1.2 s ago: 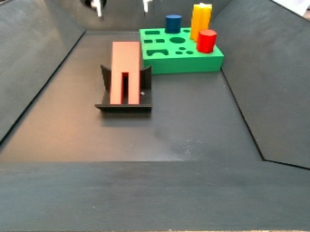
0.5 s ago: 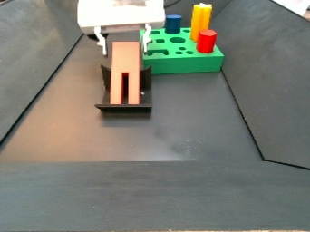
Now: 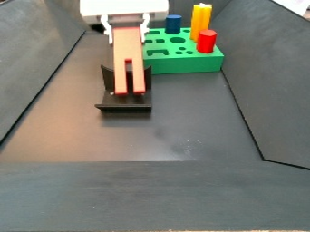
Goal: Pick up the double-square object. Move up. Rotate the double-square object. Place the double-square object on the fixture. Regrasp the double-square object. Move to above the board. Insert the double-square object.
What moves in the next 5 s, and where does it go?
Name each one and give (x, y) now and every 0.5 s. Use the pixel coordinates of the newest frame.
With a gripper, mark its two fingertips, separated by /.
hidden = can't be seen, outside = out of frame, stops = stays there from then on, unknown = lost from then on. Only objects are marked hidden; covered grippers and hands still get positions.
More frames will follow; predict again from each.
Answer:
red double-square two-pronged block: (128, 59) (132, 29) (139, 5) hidden hidden hidden hidden (168, 0) (164, 3) (155, 12) (155, 18)
gripper: (121, 44)/(137, 43) (124, 12)/(142, 12) outside outside outside outside outside outside outside outside outside

